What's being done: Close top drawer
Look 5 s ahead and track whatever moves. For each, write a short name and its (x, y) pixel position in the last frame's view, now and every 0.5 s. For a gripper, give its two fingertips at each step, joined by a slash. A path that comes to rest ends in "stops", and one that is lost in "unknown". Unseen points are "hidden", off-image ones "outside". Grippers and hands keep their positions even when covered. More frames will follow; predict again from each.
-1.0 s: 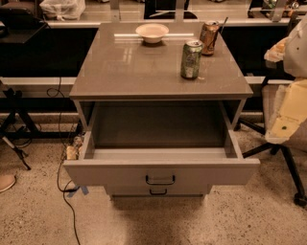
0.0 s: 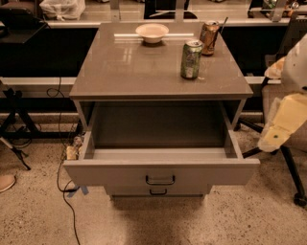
grey drawer with black handle: (160, 140) (160, 140) (160, 140) (160, 140) (160, 140) (160, 131) (159, 129) (159, 123) (158, 117) (158, 114) (158, 110)
robot gripper with yellow fingers: (267, 150)/(260, 145) (251, 160)/(245, 153) (245, 165)/(238, 157) (235, 182)/(229, 175) (224, 187)/(219, 181) (217, 178)/(213, 172) (215, 171)/(210, 164) (208, 160)/(204, 153) (199, 149)/(196, 142) (195, 143)/(192, 137) (191, 138)/(189, 131)

